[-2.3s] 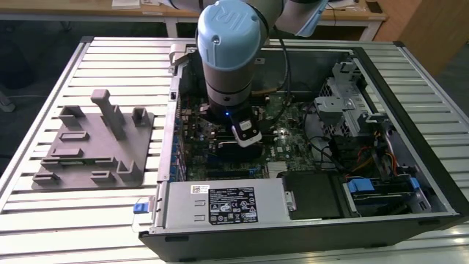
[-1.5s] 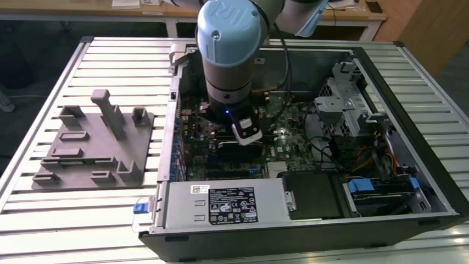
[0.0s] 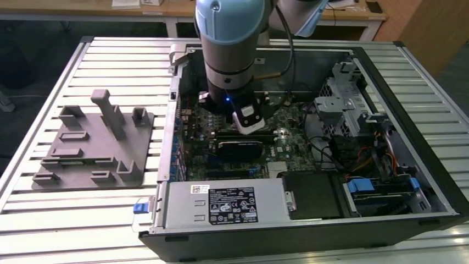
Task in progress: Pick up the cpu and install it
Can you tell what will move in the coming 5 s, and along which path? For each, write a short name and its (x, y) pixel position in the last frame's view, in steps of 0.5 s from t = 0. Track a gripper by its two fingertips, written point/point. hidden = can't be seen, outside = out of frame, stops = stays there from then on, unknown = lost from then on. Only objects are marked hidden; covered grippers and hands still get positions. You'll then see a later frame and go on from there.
gripper: (230, 123)/(230, 123) (230, 124)/(230, 124) (231, 126)/(231, 125) (232, 124)/(232, 124) (234, 123)/(234, 123) (238, 123)/(238, 123) (241, 123)/(241, 123) (243, 122)/(243, 122) (246, 120)/(246, 120) (249, 118)/(248, 118) (250, 118)/(250, 118)

